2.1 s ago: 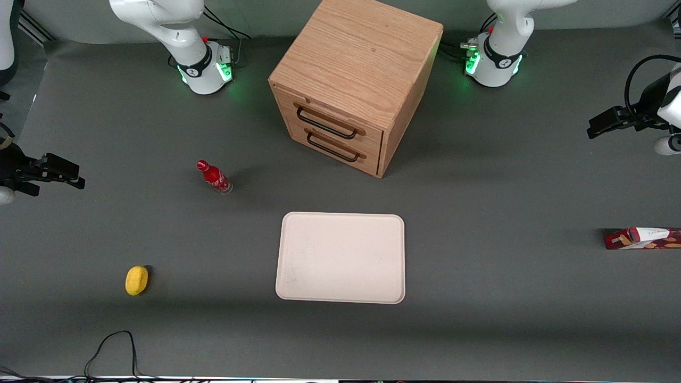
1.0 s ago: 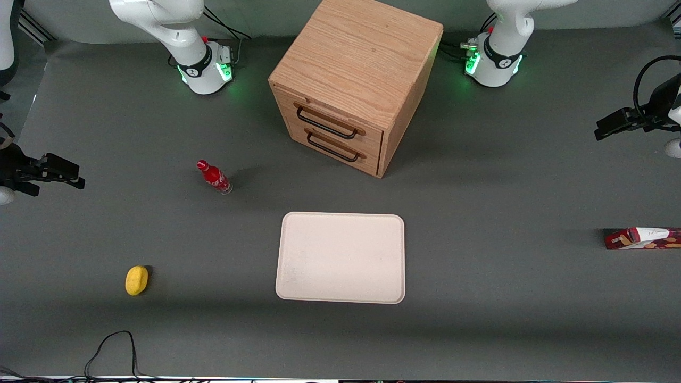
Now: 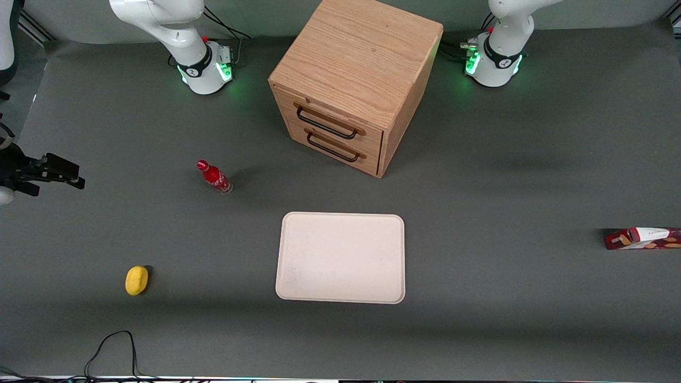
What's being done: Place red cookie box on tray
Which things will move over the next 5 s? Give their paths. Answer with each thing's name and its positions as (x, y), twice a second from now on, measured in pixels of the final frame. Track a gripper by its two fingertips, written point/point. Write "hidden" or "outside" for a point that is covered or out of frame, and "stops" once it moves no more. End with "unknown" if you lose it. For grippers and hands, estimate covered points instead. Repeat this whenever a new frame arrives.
red cookie box: (645, 238) (645, 238) (645, 238) (645, 238) (645, 238) (645, 238) (645, 239) (647, 238) (659, 220) (667, 187) (617, 182)

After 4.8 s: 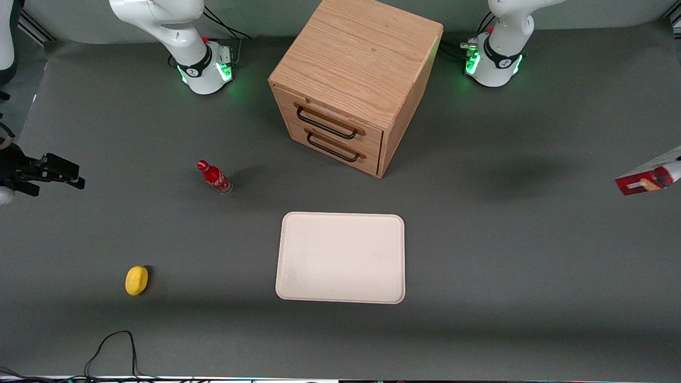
red cookie box: (661, 173) (559, 194) (465, 215) (410, 240) (390, 251) stops
right gripper: outside outside (469, 224)/(455, 219) (415, 245)/(402, 243) (396, 254)/(383, 253) (394, 256)/(382, 255) (398, 257)/(376, 255) (405, 256)/(375, 253) (427, 243)/(399, 239) (483, 205)/(465, 198) (538, 167)/(531, 157)

